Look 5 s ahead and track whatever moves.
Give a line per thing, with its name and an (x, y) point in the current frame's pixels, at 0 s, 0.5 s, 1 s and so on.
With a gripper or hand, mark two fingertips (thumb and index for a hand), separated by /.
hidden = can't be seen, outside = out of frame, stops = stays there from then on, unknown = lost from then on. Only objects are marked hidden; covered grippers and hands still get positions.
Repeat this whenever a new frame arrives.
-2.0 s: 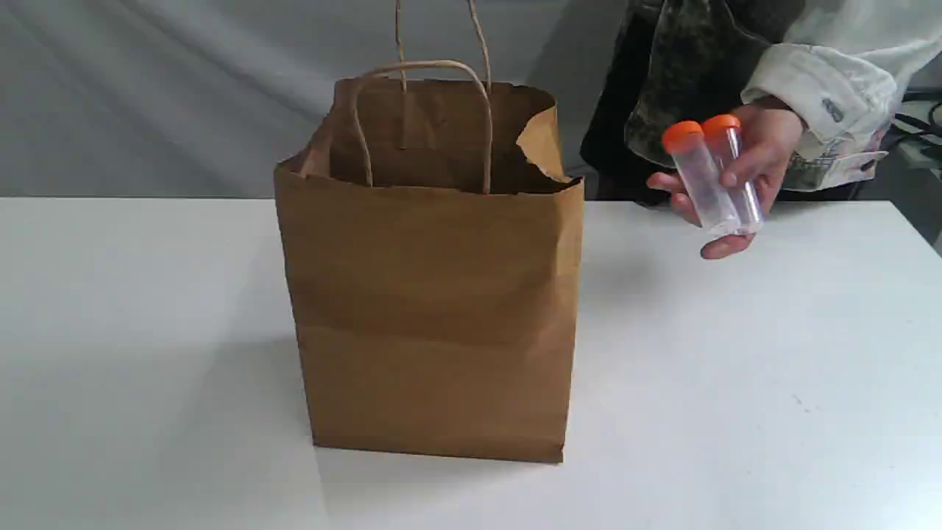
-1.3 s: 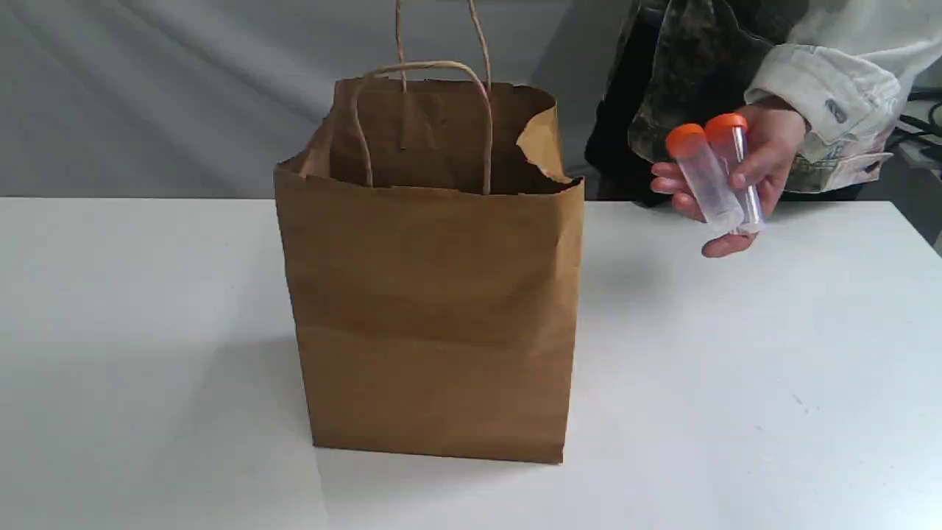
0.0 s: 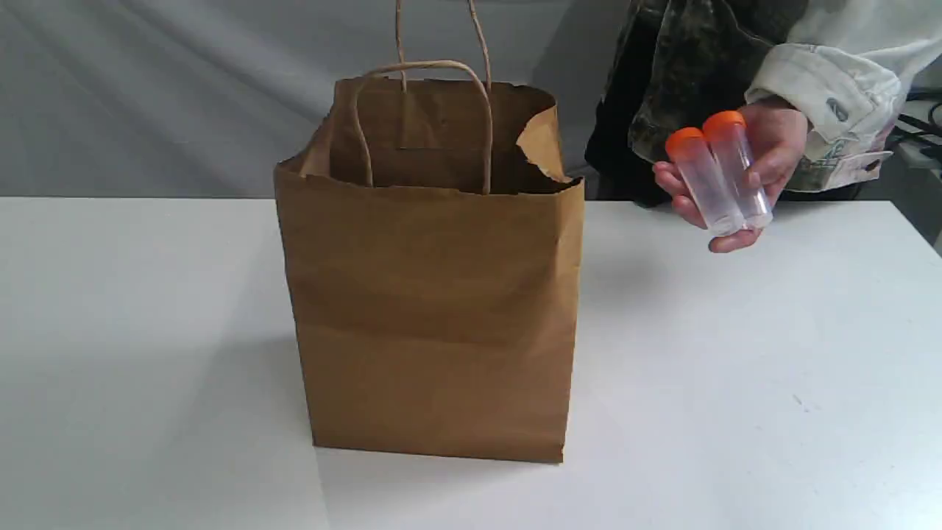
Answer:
left gripper: outside outside (386, 63)/(359, 11) (491, 154)/(449, 71) (491, 67)/(453, 29) (488, 171)/(437, 82) (499, 161)/(447, 75) (501, 155)/(448, 70) (507, 136)/(450, 53) (525, 111)/(460, 36) (529, 88)/(467, 22)
hand on the right: (752, 180)/(655, 166) (760, 185)/(655, 166) (763, 182)/(653, 162) (764, 181)/(654, 161) (768, 183)/(659, 162) (770, 184)/(661, 162) (773, 184)/(663, 162) (778, 184)/(664, 163) (777, 183)/(663, 163) (769, 182)/(656, 160) (766, 187)/(652, 161)

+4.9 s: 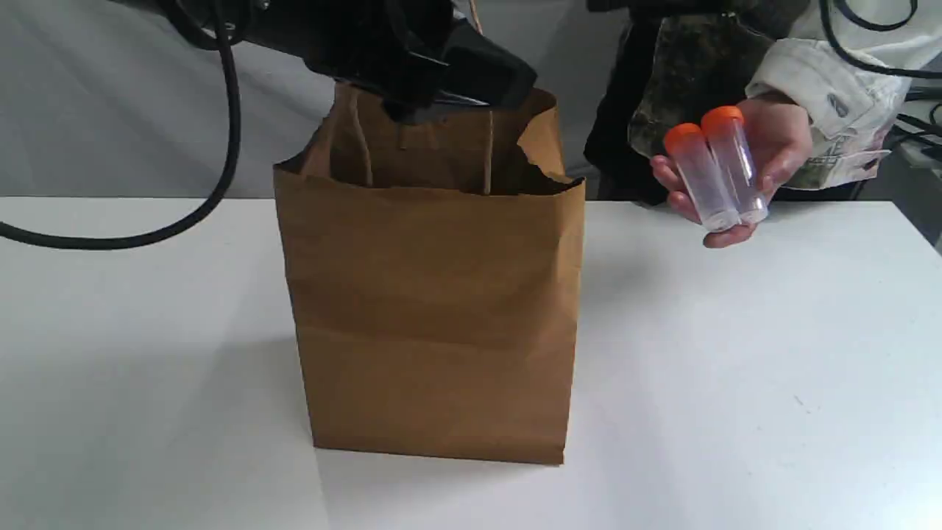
brown paper bag: (431, 271) (431, 271) (434, 274) (426, 278) (419, 282) (417, 285) (425, 281) (437, 287) (439, 289) (447, 301) (497, 287)
clear tube with orange cap: (702, 177) (705, 178) (702, 177) (705, 177) (708, 178) (704, 178) (692, 175) hidden (465, 106) hidden hidden
clear tube with orange cap: (736, 165) (737, 166) (736, 165) (738, 165) (739, 165) (737, 164) (729, 159) (615, 21) (468, 47) hidden hidden
left gripper: (528, 85)/(468, 21) (530, 106)/(462, 32) (500, 141)/(446, 63) (498, 132)/(448, 65) (492, 116)/(453, 67) (477, 85)/(469, 71) outside outside outside (515, 4)/(508, 0) (548, 27)/(555, 14)
right gripper: (589, 4)/(596, 0) (536, 72)/(539, 54) (520, 110)/(525, 94) (519, 119)/(531, 83) (518, 125)/(536, 73) (526, 124)/(539, 74) (559, 121)/(553, 88) (568, 121)/(562, 88) (568, 122)/(561, 91) (563, 122)/(552, 90) (576, 102)/(562, 53)
hand on the right: (765, 187)/(652, 160) (767, 188)/(653, 162) (764, 187)/(653, 160) (767, 186)/(656, 161) (770, 185)/(658, 162) (763, 180)/(655, 161) (734, 152)/(651, 156) (633, 32)/(589, 21) (533, 43)/(515, 88) outside (780, 203)/(814, 221)

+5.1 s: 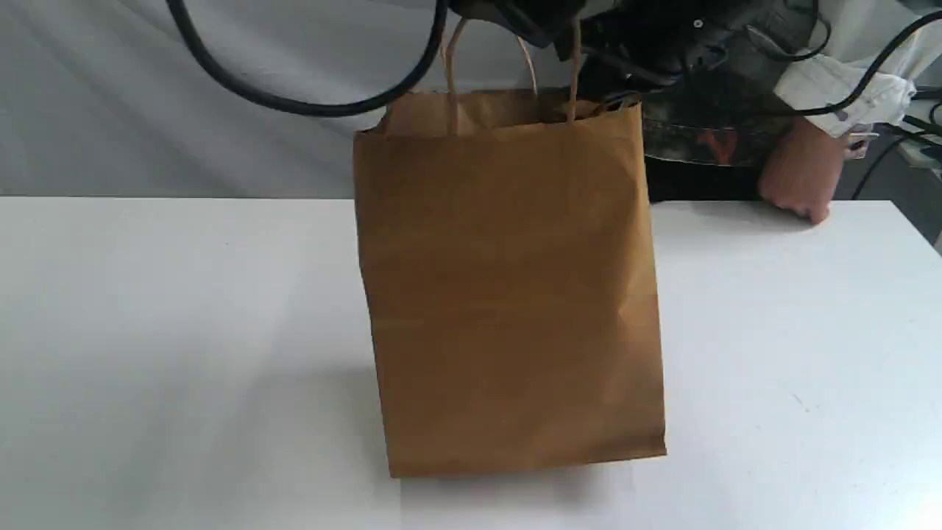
brown paper bag: (509, 283) (528, 266) (540, 246) (552, 247) stops
left gripper: (556, 32)/(567, 18) (556, 121)/(571, 91) (585, 162)/(605, 133) (600, 92)/(622, 57) (606, 53)/(627, 18) outside outside outside outside outside outside
right gripper: (580, 97)/(565, 44) (580, 82)/(565, 26) (605, 74)/(592, 17) (626, 57)/(611, 12) (642, 28)/(626, 0) outside outside outside outside outside outside
hand on the right: (780, 203)/(814, 221) (765, 203)/(799, 224) (767, 202)/(801, 223) (771, 193)/(801, 206) (734, 173)/(758, 182) (668, 163)/(691, 184) (658, 174)/(676, 196) outside outside outside outside
hand on the left: outside outside outside outside outside outside outside outside (272, 72)/(284, 100) (248, 118)/(251, 142) (268, 125)/(268, 150)

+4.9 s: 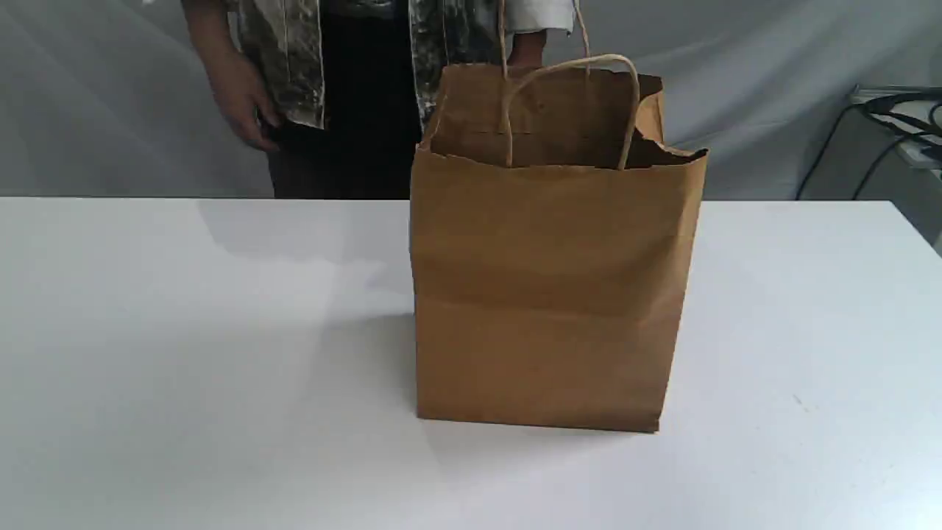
hand on the left: (275, 124)/(275, 149) (238, 132)/(241, 155) (239, 127)/(241, 150) (240, 121)/(240, 146) (239, 120)/(239, 144) (238, 121)/(238, 144) (237, 122)/(237, 144) (232, 120)/(231, 141) (230, 115)/(230, 136) (232, 114)/(233, 136) (233, 122)/(234, 145)

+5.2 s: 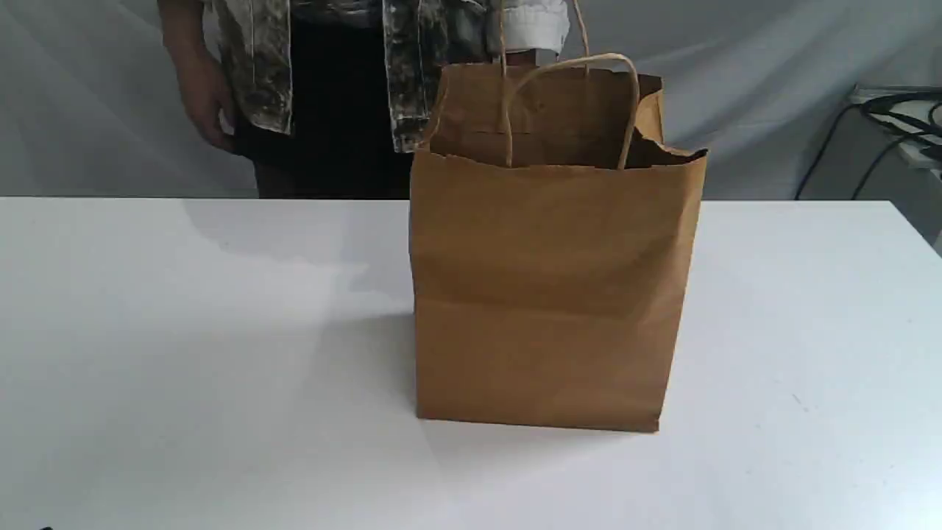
hand on the left: (233, 127)/(234, 150) (231, 128)/(233, 152) (229, 122)/(231, 145) (227, 117)/(230, 139) (230, 113)/(231, 136) (233, 113)/(233, 137) (230, 126)/(231, 150) (230, 139)/(234, 163) (237, 145)/(241, 166) (241, 137)/(238, 160) (238, 149)/(206, 183)

